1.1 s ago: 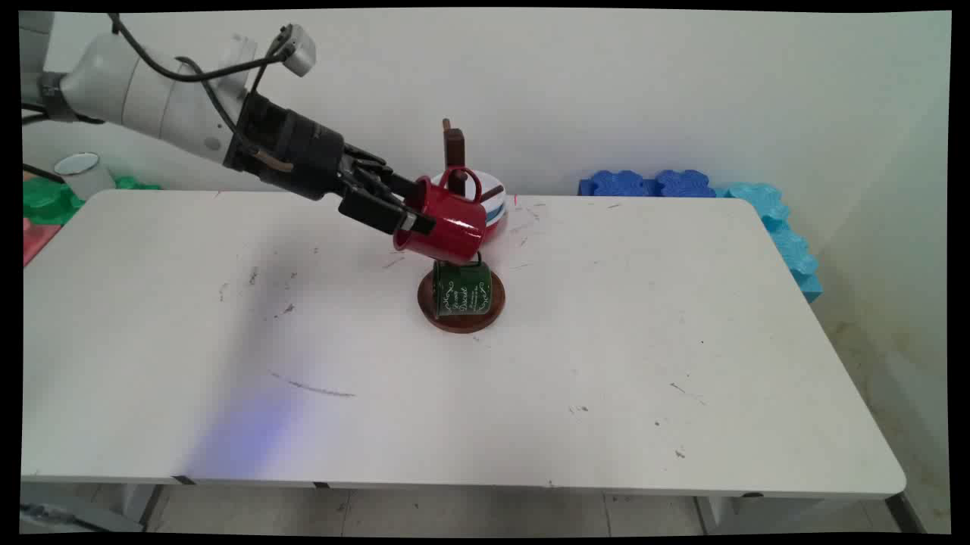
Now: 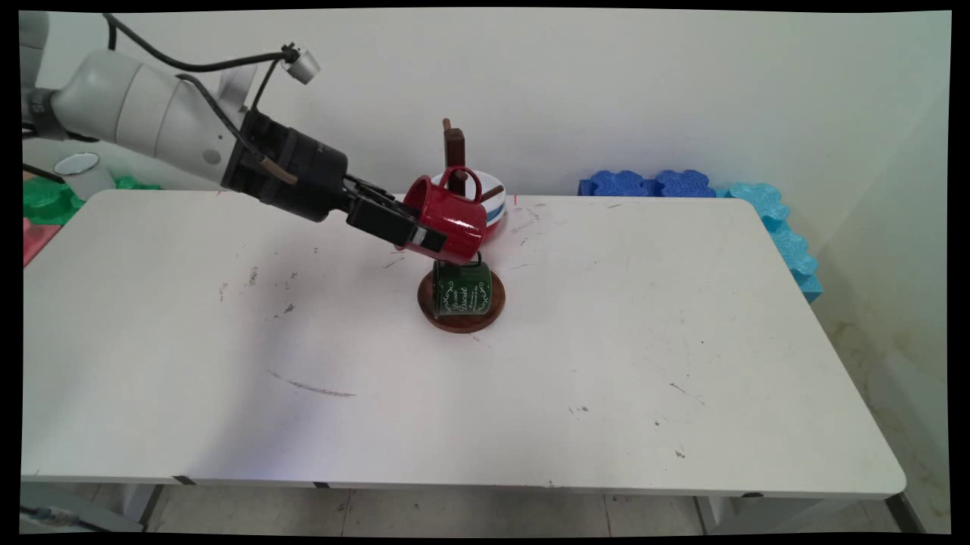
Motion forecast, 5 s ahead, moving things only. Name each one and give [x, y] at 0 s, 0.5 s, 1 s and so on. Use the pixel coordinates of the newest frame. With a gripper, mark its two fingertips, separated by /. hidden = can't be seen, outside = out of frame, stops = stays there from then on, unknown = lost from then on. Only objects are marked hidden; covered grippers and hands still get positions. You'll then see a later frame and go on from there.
red mug: [443, 220] [443, 220] [444, 222] [452, 219] [452, 215] [448, 210] [448, 208] [452, 211] [447, 218] [428, 222] [394, 227]
black robot gripper: [443, 244]/[432, 220] [455, 242]/[443, 225] [459, 237]/[452, 228] [457, 229]/[454, 225] [456, 226]/[454, 221] [451, 224]/[450, 218] [448, 225]/[447, 219] [447, 231]/[445, 225] [438, 238]/[437, 232] [416, 243]/[416, 237] [379, 249]/[379, 243]

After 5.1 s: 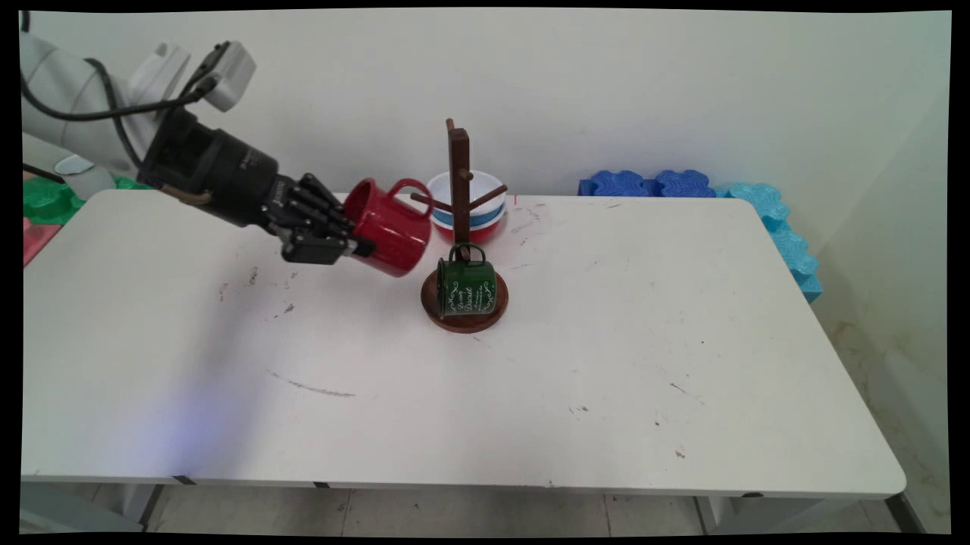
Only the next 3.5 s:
red mug: [388, 227] [352, 223] [332, 213] [343, 222] [354, 230] [361, 240] [368, 249] [371, 254]
black robot gripper: [373, 250]/[373, 244] [338, 248]/[340, 242] [318, 241]/[320, 235] [331, 246]/[333, 240] [343, 252]/[345, 246] [350, 262]/[352, 256] [357, 271]/[359, 265] [361, 276]/[362, 269]

